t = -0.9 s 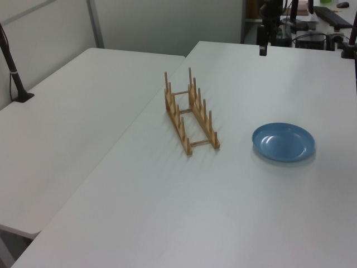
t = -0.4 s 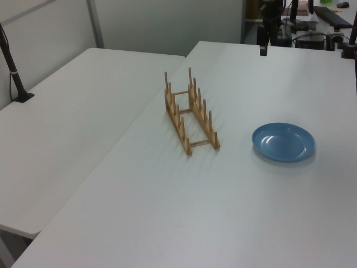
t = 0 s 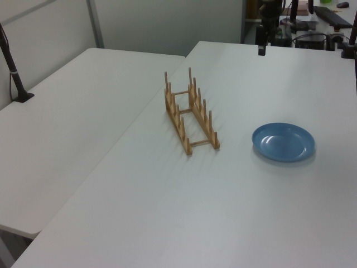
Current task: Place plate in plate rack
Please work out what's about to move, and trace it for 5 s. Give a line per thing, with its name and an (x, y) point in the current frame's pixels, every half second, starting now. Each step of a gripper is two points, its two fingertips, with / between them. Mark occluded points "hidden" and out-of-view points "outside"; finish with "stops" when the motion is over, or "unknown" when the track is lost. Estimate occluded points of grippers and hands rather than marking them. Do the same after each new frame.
blue plate: (283, 142) (283, 142) (283, 142) (283, 142) (280, 143) (266, 128) (232, 93) (201, 65) (189, 67) (183, 72) (182, 75)
gripper: (271, 43)/(262, 55) (264, 56)/(264, 68) (264, 91)/(268, 103) (268, 120)/(273, 129) (270, 127)/(271, 129) (262, 108)/(263, 109) (238, 72)/(238, 73) (219, 45)/(218, 46) (205, 44)/(205, 45) (201, 56)/(200, 57) (198, 54)/(197, 55)

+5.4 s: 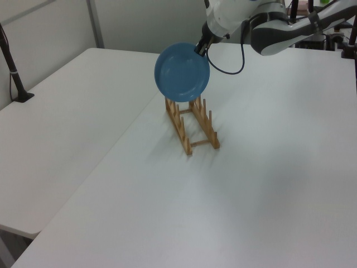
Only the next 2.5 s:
blue plate: (182, 72) (189, 83) (192, 90) stops
gripper: (198, 50)/(197, 51) (202, 60)/(202, 61) (204, 61)/(202, 67) (207, 42)/(195, 61) (215, 51)/(198, 63) (255, 43)/(246, 54)

